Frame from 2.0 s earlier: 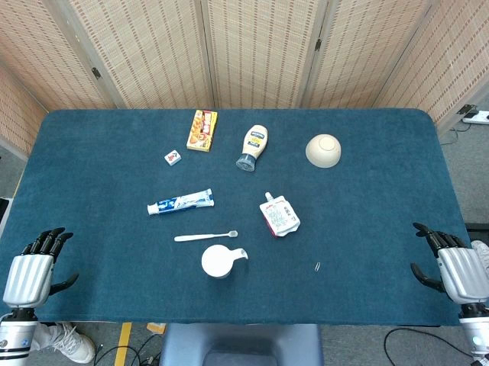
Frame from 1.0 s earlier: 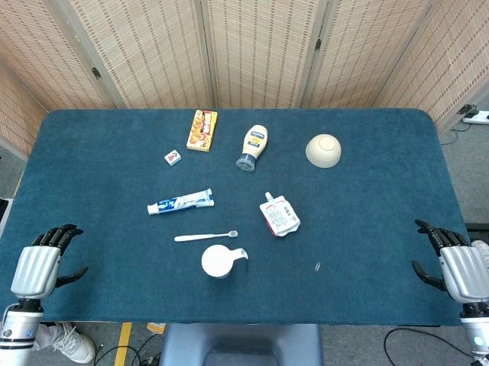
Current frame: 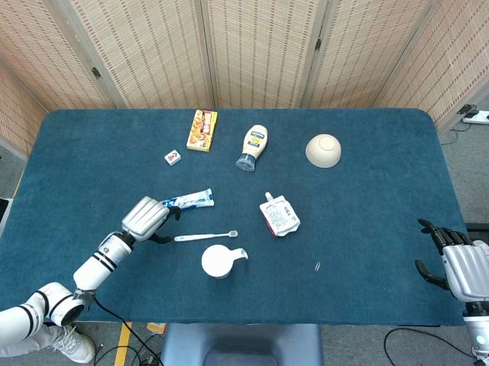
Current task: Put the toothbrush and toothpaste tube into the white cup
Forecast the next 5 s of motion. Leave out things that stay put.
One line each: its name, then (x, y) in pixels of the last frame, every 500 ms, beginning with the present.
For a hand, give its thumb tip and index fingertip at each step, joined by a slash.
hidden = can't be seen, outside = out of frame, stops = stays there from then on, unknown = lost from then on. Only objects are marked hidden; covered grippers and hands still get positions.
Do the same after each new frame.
white toothbrush: (206, 236) (206, 236) (206, 236) (205, 236) (201, 234) (201, 234) (203, 234) (204, 234) (202, 232) (196, 223) (209, 236)
left hand: (173, 239)/(178, 220) (187, 241)/(193, 223) (199, 242)/(205, 224) (202, 241)/(207, 223) (199, 238)/(205, 222) (201, 239)/(206, 227) (204, 240)/(207, 230) (205, 238)/(208, 231) (204, 236)/(206, 230) (199, 226)/(199, 219) (209, 239)/(209, 232)
right hand: (416, 260)/(418, 220) (419, 259)/(421, 219) (424, 260)/(426, 220) (427, 262)/(430, 221) (429, 263)/(432, 222) (431, 264)/(434, 223) (432, 265)/(436, 223) (434, 265)/(438, 224) (436, 265)/(441, 224) (427, 262)/(431, 221) (426, 263)/(429, 223)

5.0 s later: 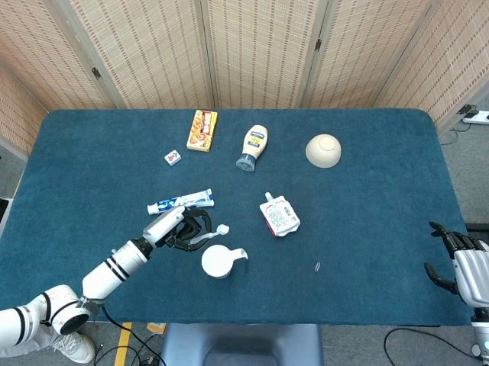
white toothbrush: (209, 236) (226, 246) (231, 253) (224, 266) (216, 272) stops
blue and white toothpaste tube: (182, 202) (182, 202) (182, 202) (182, 202) (182, 202) (182, 202) (182, 202) (183, 204) (186, 210) stops
left hand: (209, 239)/(209, 232) (225, 249)/(226, 242) (230, 256)/(231, 249) (228, 264)/(235, 252) (217, 237)/(229, 207) (192, 206)/(196, 191) (183, 211)/(188, 187) (186, 218)/(189, 196) (188, 223)/(195, 205) (191, 223)/(197, 206) (193, 222)/(198, 205)
right hand: (426, 263)/(429, 223) (429, 263)/(433, 222) (429, 262)/(434, 221) (431, 262)/(436, 222) stops

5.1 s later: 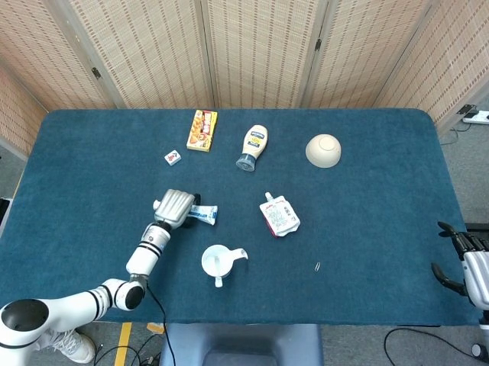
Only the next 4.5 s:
white toothbrush: (218, 272) (218, 272) (218, 272) (218, 272) (218, 273) (223, 268) (229, 259) stops
blue and white toothpaste tube: (187, 210) (198, 202) (202, 212) (208, 234) (214, 250) (217, 257) (214, 255) (209, 252) stops
left hand: (193, 222)/(199, 205) (196, 210)/(198, 192) (200, 220)/(200, 198) (204, 243)/(208, 219) (210, 260)/(216, 237) (211, 266)/(221, 244) (202, 257)/(211, 224) (166, 244)/(171, 203) (115, 249)/(115, 214) (75, 252)/(70, 223)
right hand: (432, 263)/(438, 222) (426, 261)/(430, 221) (423, 262)/(427, 221) (423, 262)/(426, 221) (424, 263)/(428, 222) (426, 263)/(430, 223) (427, 263)/(431, 222) (423, 262)/(425, 221) (413, 263)/(414, 222) (406, 263)/(404, 223)

